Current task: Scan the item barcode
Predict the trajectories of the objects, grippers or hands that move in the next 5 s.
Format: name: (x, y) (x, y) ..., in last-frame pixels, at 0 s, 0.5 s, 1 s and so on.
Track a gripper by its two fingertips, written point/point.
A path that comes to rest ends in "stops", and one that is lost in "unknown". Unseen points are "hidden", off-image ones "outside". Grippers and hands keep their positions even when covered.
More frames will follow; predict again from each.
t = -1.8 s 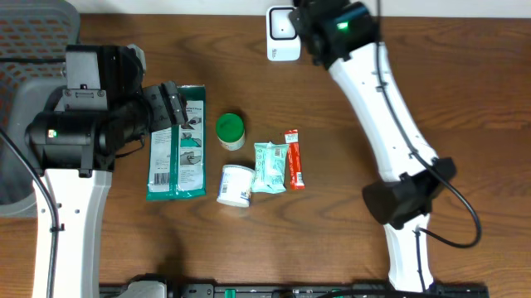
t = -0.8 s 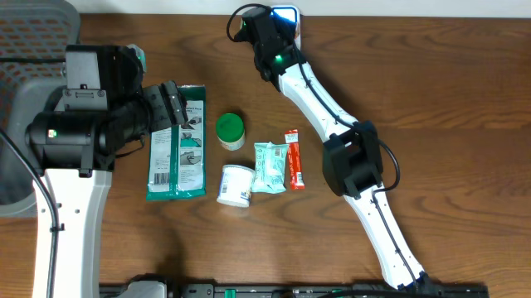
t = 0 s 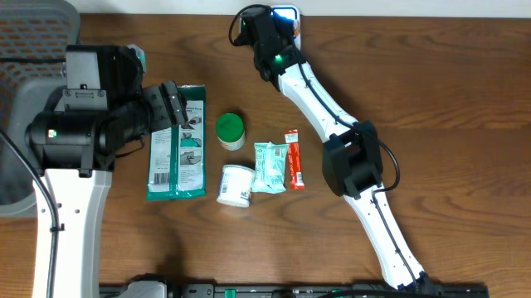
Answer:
small orange box: hidden hidden hidden hidden hidden (466, 152) (480, 156) (479, 152) (464, 141) stops
robot's right gripper: (287, 26)/(287, 26) (288, 28)/(288, 27) (288, 20)/(288, 19) (313, 28)/(313, 27) (425, 90)/(426, 90) (481, 155)/(482, 155) (465, 150)/(492, 157) (473, 144)/(496, 148) (463, 130)/(504, 137) (424, 115)/(424, 115) (329, 125)/(339, 128)

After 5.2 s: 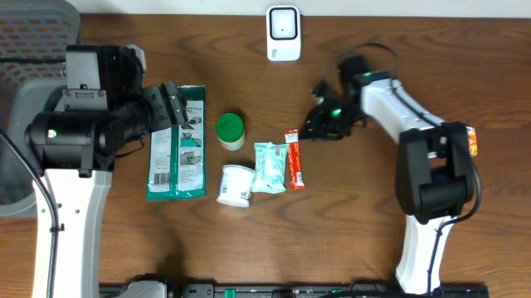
red stick sachet: (295, 159) (289, 165) (288, 170) (289, 171) (289, 171) (289, 171) (288, 171) (293, 172) (290, 175) (291, 176) (298, 177)
white plastic tub: (236, 185) (232, 185) (227, 184) (222, 184) (226, 184) (232, 185) stops
robot's right gripper: (299, 137)/(310, 138) (281, 151)/(291, 152) (295, 159)/(301, 160) (308, 158)/(318, 162) (283, 165)/(297, 171) (286, 167)/(295, 171) (288, 169)/(293, 172) (301, 167)/(312, 175) (295, 172)/(305, 179) (290, 174)/(301, 181) (310, 171)/(323, 179)

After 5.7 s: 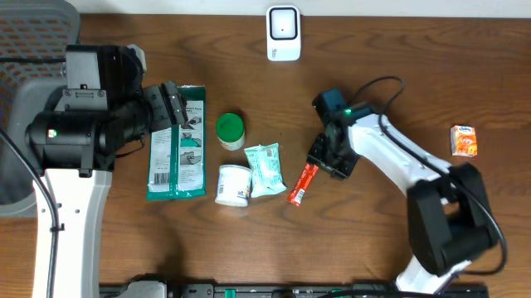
red stick sachet: (308, 177) (306, 177) (304, 177) (311, 175) (321, 170) (315, 159) (309, 147) (305, 139) (305, 135) (305, 131) (304, 123)
robot's left gripper: (143, 112)/(182, 100) (143, 112)/(182, 100) (143, 112)/(182, 100) (143, 112)/(182, 100) (143, 112)/(182, 100) (143, 112)/(182, 100) (143, 112)/(182, 100) (142, 100)/(182, 88) (186, 94)/(228, 86) (274, 98)/(299, 103) (287, 100)/(312, 107)
robot's right gripper: (312, 165)/(328, 175) (300, 173)/(316, 181) (303, 168)/(311, 174) (313, 174)/(313, 174) (331, 153)/(331, 153) (313, 129)/(313, 129) (306, 127)/(306, 127) (306, 132)/(306, 132) (305, 129)/(305, 129) (305, 122)/(305, 122) (305, 114)/(305, 114)

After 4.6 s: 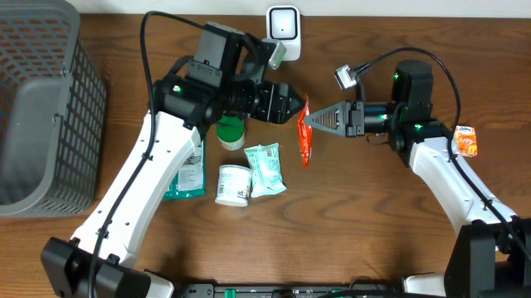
red stick sachet: (304, 130) (304, 122) (301, 122) (302, 123) (296, 117) (295, 113) hidden hidden (298, 38) (293, 39) (292, 47)
robot's left gripper: (278, 96)/(303, 102) (287, 99)/(312, 107) (297, 94)/(314, 99) (302, 99)/(305, 100) (305, 97)/(306, 97) (302, 99)/(303, 99) (327, 91)/(328, 92) (329, 63)/(329, 64) (306, 33)/(306, 35) (303, 39)/(303, 41) (304, 58)/(304, 59)
robot's right gripper: (305, 120)/(305, 120) (305, 113)/(305, 113) (302, 114)/(302, 114) (302, 113)/(302, 113) (316, 104)/(316, 108) (366, 96)/(365, 105) (399, 107)/(406, 129) (422, 123)/(447, 149) (427, 125)/(453, 151) stops

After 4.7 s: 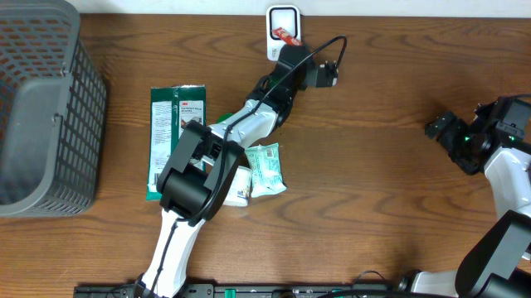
red stick sachet: (295, 43) (290, 50) (290, 57) (288, 61) (280, 53) (280, 47) (285, 43) (284, 42) (285, 42) (289, 48) (293, 55)
robot's left gripper: (305, 47)/(305, 48) (301, 63)/(301, 64) (302, 74)/(302, 75) (299, 79)/(299, 80) (292, 67)/(292, 68) (294, 50)/(294, 51) (291, 37)/(291, 38) (298, 37)/(298, 38) (298, 49)/(298, 50) (303, 61)/(303, 62) (307, 75)/(307, 76)

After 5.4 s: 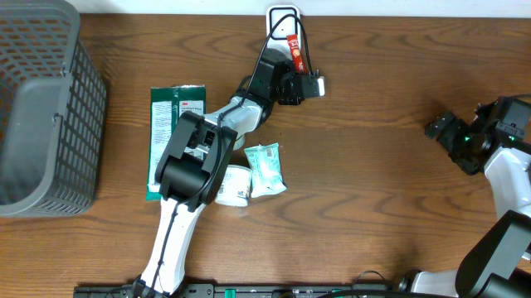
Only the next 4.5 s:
red stick sachet: (297, 60) hidden hidden hidden (290, 23) (289, 23) (299, 15) (280, 58) (254, 107) (254, 107)
robot's left gripper: (308, 73)/(309, 75) (312, 35)/(312, 37) outside (295, 28)/(296, 29) (303, 43)/(304, 44) (301, 44)/(302, 45) (303, 17)/(304, 18) (303, 5)/(307, 8) (312, 95)/(315, 96) (215, 69)/(245, 64)
robot's right gripper: (427, 125)/(454, 151) (428, 125)/(454, 151) (428, 125)/(454, 151) (428, 125)/(454, 151) (427, 125)/(454, 151) (428, 125)/(454, 151) (427, 125)/(454, 151) (428, 125)/(454, 151) (416, 136)/(441, 164) (373, 147)/(398, 159)

